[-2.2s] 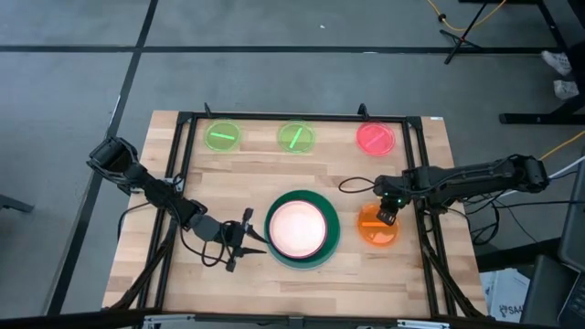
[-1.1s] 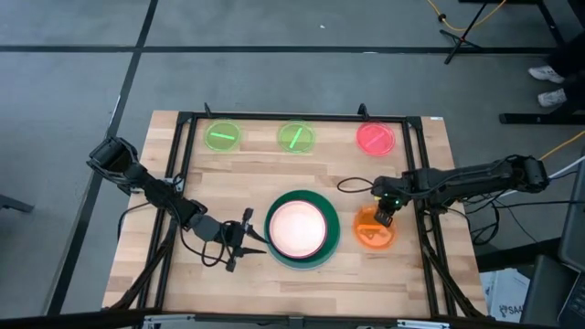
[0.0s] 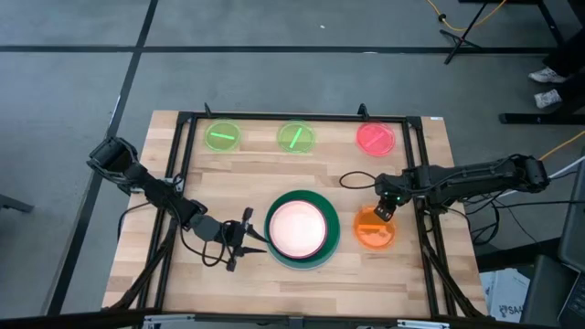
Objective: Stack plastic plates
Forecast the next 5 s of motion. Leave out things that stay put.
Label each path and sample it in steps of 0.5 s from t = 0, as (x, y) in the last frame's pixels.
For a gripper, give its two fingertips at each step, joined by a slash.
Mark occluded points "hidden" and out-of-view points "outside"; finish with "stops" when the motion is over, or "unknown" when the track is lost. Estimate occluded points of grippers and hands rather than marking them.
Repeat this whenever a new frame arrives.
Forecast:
translucent orange plate: (375, 227) (375, 227) (374, 227) (371, 227) (366, 230) (352, 226) (328, 220) (305, 218) (300, 225) stops
robot's left gripper: (269, 243)/(267, 251) (269, 243)/(267, 251) (269, 243)/(267, 251) (269, 243)/(267, 251) (269, 243)/(267, 251) (269, 243)/(267, 251) (269, 243)/(267, 251) (269, 243)/(267, 251) (269, 243)/(267, 251) (269, 244)/(267, 252) (277, 216)/(277, 224)
robot's right gripper: (381, 208)/(386, 202) (377, 210)/(381, 204) (376, 215)/(380, 208) (377, 212)/(377, 211) (377, 211)/(377, 211) (365, 209)/(365, 209) (337, 198)/(337, 198) (317, 203)/(317, 203) (311, 210)/(312, 210) (313, 210)/(315, 205) (318, 210)/(318, 200)

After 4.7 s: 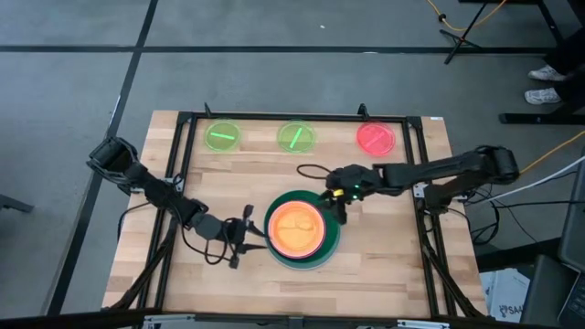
translucent green plate: (222, 136) (222, 136) (222, 136) (222, 136) (222, 136) (222, 136) (222, 136) (227, 139) (239, 150) (256, 164) (277, 191)
robot's left gripper: (271, 239)/(269, 247) (276, 196)/(277, 203) (257, 169)/(260, 174) (234, 150)/(237, 155) (231, 148)/(233, 153) (228, 145)/(231, 150) (229, 147)/(229, 148) (232, 150)/(232, 150) (239, 161)/(239, 161) (254, 178)/(254, 178) (272, 210)/(272, 210)
robot's right gripper: (318, 207)/(319, 200) (320, 214)/(319, 205) (321, 211)/(321, 202) (320, 206)/(320, 196) (324, 209)/(324, 201) (323, 208)/(324, 199) (323, 203)/(324, 194) (322, 203)/(323, 194) (317, 201)/(318, 191) (318, 195)/(319, 186) (318, 195)/(319, 186)

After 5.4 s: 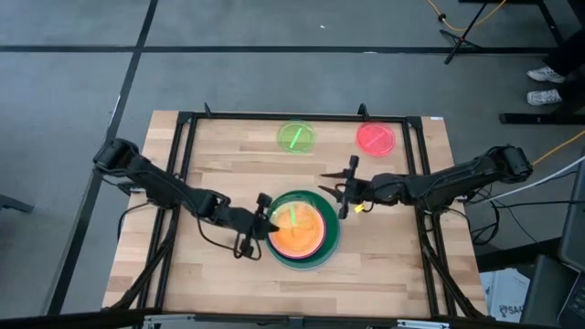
translucent green plate: (292, 215) (292, 222) (292, 226) stops
robot's left gripper: (279, 229)/(279, 229) (279, 240)/(279, 240) (280, 235)/(278, 241) (277, 220)/(276, 227) (280, 189)/(281, 196) (287, 166)/(290, 172) (280, 141)/(284, 146) (272, 136)/(276, 139) (276, 136)/(280, 138) (278, 137)/(282, 139) (283, 137)/(286, 138)

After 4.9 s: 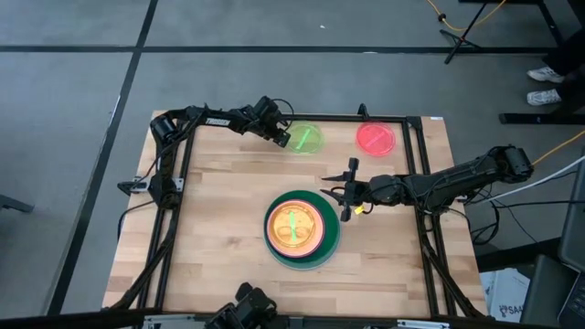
translucent green plate: (304, 138) (299, 141) (295, 145) (293, 149) (294, 155) (295, 162) (296, 191) (295, 215) (293, 225) stops
robot's left gripper: (283, 137)/(286, 138) (282, 136)/(284, 138) (277, 140)/(279, 142) (277, 140)/(278, 140) (280, 133)/(280, 133) (284, 142)/(284, 142) (291, 172)/(291, 172) (291, 193)/(291, 193) (288, 203)/(288, 203) (289, 203)/(290, 204) (285, 196)/(285, 201)

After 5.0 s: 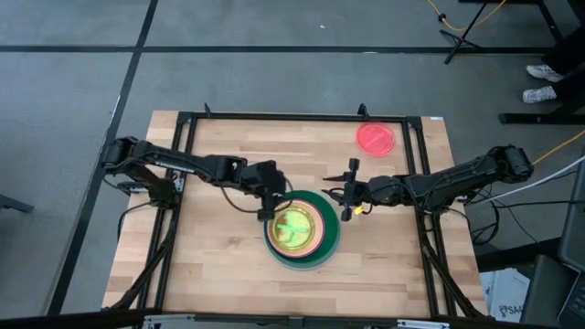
translucent pink-red plate: (376, 138) (376, 138) (376, 138) (376, 138) (375, 138) (375, 138) (368, 138) (353, 139) (323, 147) (307, 171) (302, 192)
robot's left gripper: (285, 196)/(285, 201) (285, 207)/(284, 213) (271, 203)/(270, 208) stops
robot's right gripper: (322, 190)/(323, 180) (325, 173)/(329, 164) (336, 153)/(342, 146) (352, 149)/(358, 144) (357, 149)/(363, 145) (359, 149)/(365, 145) (361, 147)/(361, 147) (344, 148)/(344, 148) (318, 160)/(318, 160) (309, 192)/(309, 192) (303, 226)/(303, 226)

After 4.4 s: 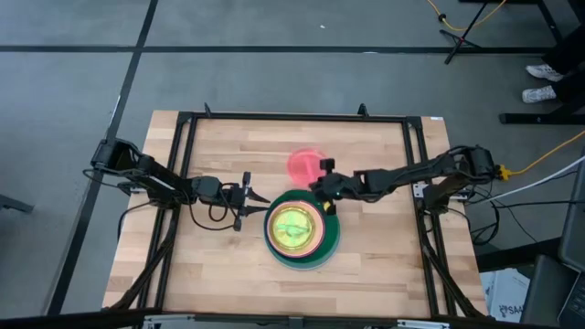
translucent pink-red plate: (308, 167) (303, 188) (297, 208) (294, 220) (293, 219) (292, 220) (293, 224) (295, 228) stops
robot's right gripper: (310, 185)/(310, 185) (305, 220)/(305, 220) (303, 237)/(303, 237) (303, 242)/(302, 240) (303, 246)/(301, 236) (298, 220)/(298, 210) (299, 230)/(298, 221) (300, 225)/(299, 215) (323, 205)/(323, 195) (340, 195)/(340, 187) (352, 190)/(352, 189)

